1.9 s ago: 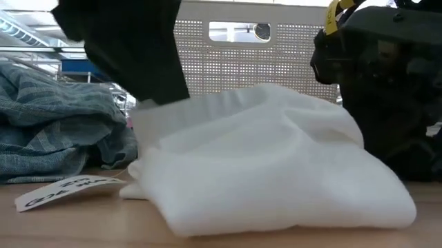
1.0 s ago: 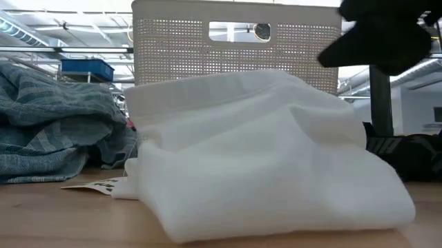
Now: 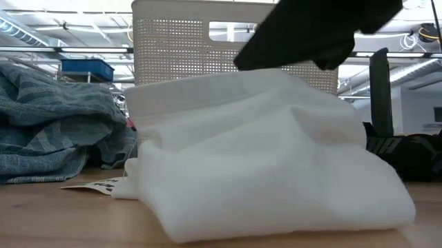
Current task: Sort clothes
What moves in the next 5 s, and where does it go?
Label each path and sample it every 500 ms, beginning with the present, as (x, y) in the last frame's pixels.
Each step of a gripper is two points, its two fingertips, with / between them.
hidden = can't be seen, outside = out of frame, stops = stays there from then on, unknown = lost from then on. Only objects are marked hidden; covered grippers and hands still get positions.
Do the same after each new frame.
white garment with tag: (261, 160) (261, 160) (261, 160) (261, 160) (261, 161) (258, 160) (244, 148) (241, 157) (231, 162) (259, 93) hidden
robot's left gripper: outside (124, 65)/(124, 56) outside outside outside outside stops
robot's right gripper: (245, 71)/(245, 71) (234, 27)/(235, 58) (261, 54)/(258, 81) (260, 53)/(258, 80) (260, 81)/(260, 93) (252, 90)/(252, 91) (245, 114)/(245, 114) (239, 121)/(254, 125) (236, 202)/(252, 192) (241, 66)/(241, 67) outside

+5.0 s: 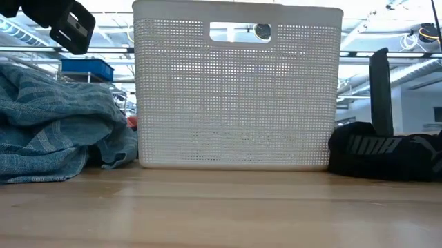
robot's right gripper: outside outside (229, 50)/(229, 51) (231, 40)/(234, 54) (253, 27)/(256, 47) (308, 51)/(322, 57) (329, 123)/(345, 126) (331, 141)/(345, 143) (341, 147)/(342, 147) (349, 110)/(349, 110) outside

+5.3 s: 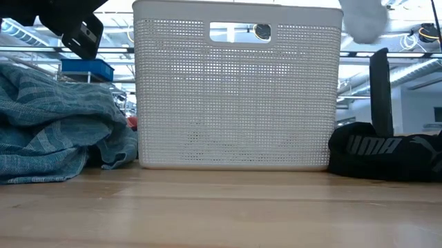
small light gray garment: (363, 14) (300, 17) (238, 20) (234, 42) hidden hidden hidden hidden hidden hidden hidden
robot's left gripper: outside outside outside outside outside outside outside (154, 1)/outside (160, 22)/(157, 3) (157, 21)/outside outside
robot's right gripper: outside outside outside (233, 22)/(233, 22) (225, 33)/(226, 38) (228, 2)/(229, 22) outside (293, 24)/(299, 29) (325, 48)/(333, 54) (332, 83)/(338, 88) (328, 85)/(335, 91)

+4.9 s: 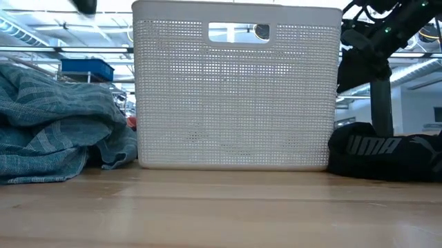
red garment: (131, 125) (131, 125) (131, 125) (131, 125) (131, 125) (131, 125) (131, 125) (131, 125) (133, 108) (133, 68) (130, 60)
robot's left gripper: outside outside (131, 2)/outside (147, 56)/(153, 53) (153, 88)/(158, 85) (140, 111)/(145, 109) (138, 111)/(143, 110) (137, 124)/(142, 124) (145, 114)/(145, 114) (139, 54)/(139, 53) (135, 50)/(135, 50)
robot's right gripper: (330, 87)/(337, 92) (321, 76)/(327, 85) (312, 81)/(319, 89) (306, 83)/(314, 89) (312, 88)/(323, 94) (329, 104)/(341, 107) (327, 104)/(339, 107) (326, 103)/(337, 107) (328, 105)/(340, 108) (323, 100)/(334, 103) (322, 100)/(333, 104)

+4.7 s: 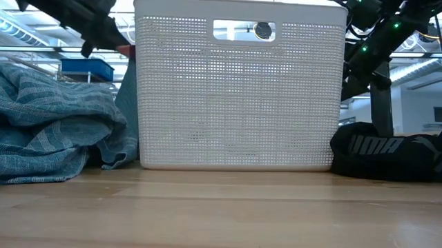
red garment: (131, 54) (129, 63) (128, 112) stops
light blue patterned garment: (138, 110) (138, 113) (139, 136) (139, 136) (139, 136) (139, 136) (141, 131) (150, 105) (148, 76) (115, 55) (96, 55)
robot's left gripper: (135, 49)/(136, 49) (129, 59)/(130, 59) (126, 76)/(128, 73) (149, 68)/(153, 66) (159, 89)/(163, 86) (148, 99)/(159, 92) (154, 124)/(166, 118) (164, 83)/(164, 83) outside outside outside
robot's right gripper: (322, 100)/(334, 103) (321, 100)/(332, 104) (321, 100)/(332, 104) (319, 98)/(330, 102) (318, 98)/(328, 102) (318, 98)/(329, 103) (318, 98)/(329, 103) (318, 98)/(329, 103) (318, 98)/(329, 103) (318, 98)/(328, 102) (290, 50)/(297, 57)

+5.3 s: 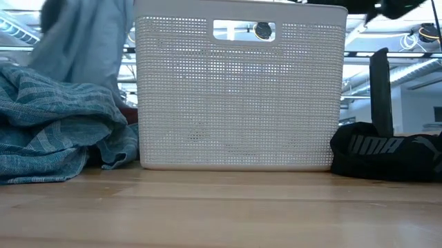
light blue patterned garment: (90, 55) (98, 57) (101, 57) (97, 54) (90, 48) (81, 45) (70, 52) (72, 85) (69, 97) (66, 101) (66, 101)
robot's right gripper: outside/(271, 10) (184, 22)/(189, 32) (143, 30)/(149, 39) (129, 26)/(130, 27) outside outside outside outside outside outside outside

